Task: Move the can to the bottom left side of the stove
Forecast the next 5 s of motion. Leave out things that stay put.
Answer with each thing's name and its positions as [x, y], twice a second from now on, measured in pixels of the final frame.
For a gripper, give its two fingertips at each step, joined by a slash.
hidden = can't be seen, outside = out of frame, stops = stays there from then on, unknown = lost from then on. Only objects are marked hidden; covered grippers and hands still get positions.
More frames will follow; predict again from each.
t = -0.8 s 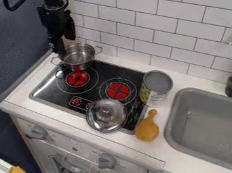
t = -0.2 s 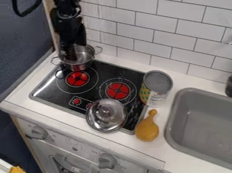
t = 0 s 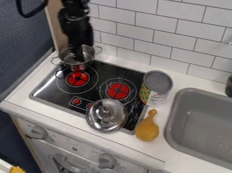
tin can with gray lid: [156, 89] [156, 89] [156, 89] [156, 89] [156, 89] [154, 88] [144, 85] [128, 82] [109, 81] [87, 83] [66, 85]
black robot gripper: [79, 62]/[82, 61] [123, 70]/[126, 69] [159, 84]/[162, 83] [190, 98]/[192, 96] [182, 108]/[184, 107] [172, 109]/[175, 108] [153, 105]/[156, 104] [139, 101]/[142, 99] [122, 98]/[125, 96] [101, 97]/[104, 96] [81, 96]/[84, 95]

